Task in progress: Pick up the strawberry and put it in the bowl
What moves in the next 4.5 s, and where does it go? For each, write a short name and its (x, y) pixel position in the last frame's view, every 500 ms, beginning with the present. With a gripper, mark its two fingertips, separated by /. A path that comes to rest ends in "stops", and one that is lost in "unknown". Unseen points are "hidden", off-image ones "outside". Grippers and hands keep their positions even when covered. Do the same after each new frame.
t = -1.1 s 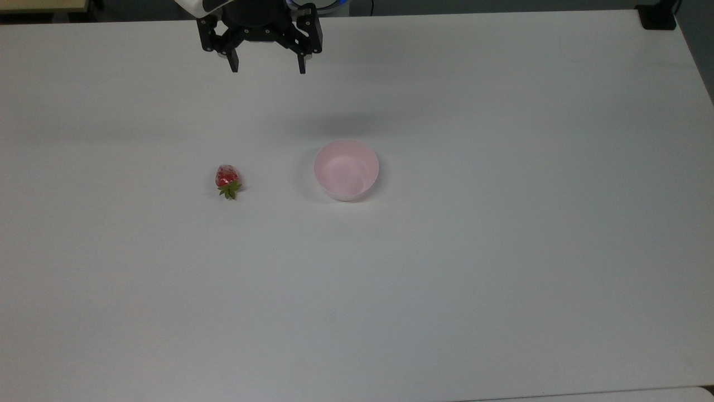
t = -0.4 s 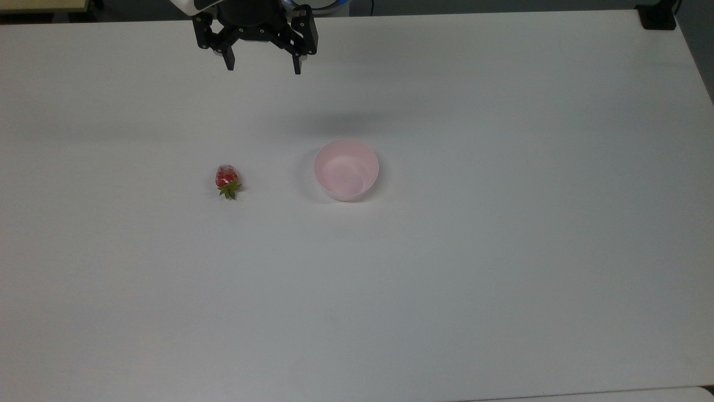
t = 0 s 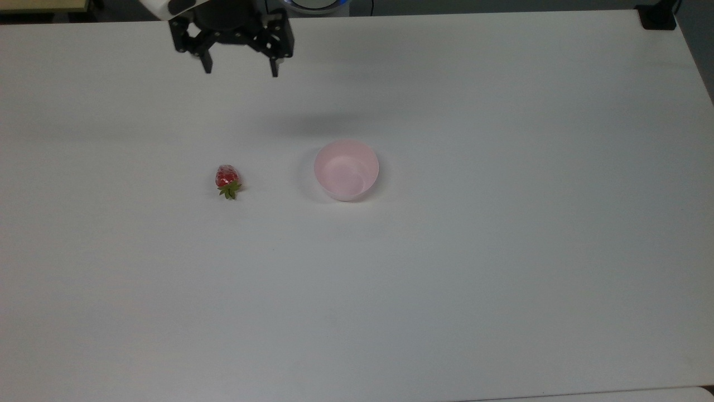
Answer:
red strawberry: (228, 181) (228, 181) (228, 181) (225, 182) (222, 183) (222, 177) (249, 161) (336, 146) (341, 175) (330, 172)
gripper: (214, 69)/(274, 72) (188, 124)/(241, 126) (195, 165)/(235, 165) (206, 176)/(243, 175) (211, 179)/(240, 179) (211, 180)/(236, 179) (225, 159)/(252, 157) (323, 145)/(349, 142) (326, 158)/(370, 154) (269, 93)/(326, 98)

